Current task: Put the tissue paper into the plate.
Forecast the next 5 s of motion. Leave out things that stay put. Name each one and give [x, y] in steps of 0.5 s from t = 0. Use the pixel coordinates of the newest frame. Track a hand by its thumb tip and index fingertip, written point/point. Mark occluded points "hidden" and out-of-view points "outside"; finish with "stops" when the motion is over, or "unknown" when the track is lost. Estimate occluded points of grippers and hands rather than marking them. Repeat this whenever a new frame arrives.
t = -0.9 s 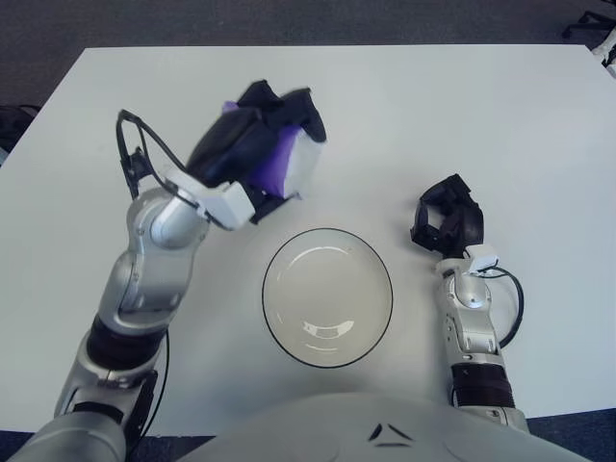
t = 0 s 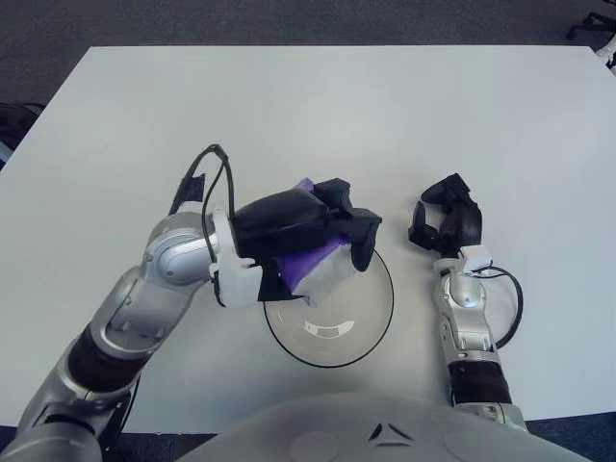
purple tissue pack: [310, 245] [311, 244] [322, 247] [343, 261] [357, 277] [365, 287] stops
left robot hand: [310, 290]/[361, 269] [310, 287]/[359, 267] [320, 286]/[373, 245] [334, 288]/[397, 209] [330, 293]/[397, 199] [311, 266]/[365, 173] [270, 192]/[286, 125] [220, 148]/[213, 116] [204, 165]/[199, 151] [209, 189]/[205, 177] [225, 213]/[221, 196]

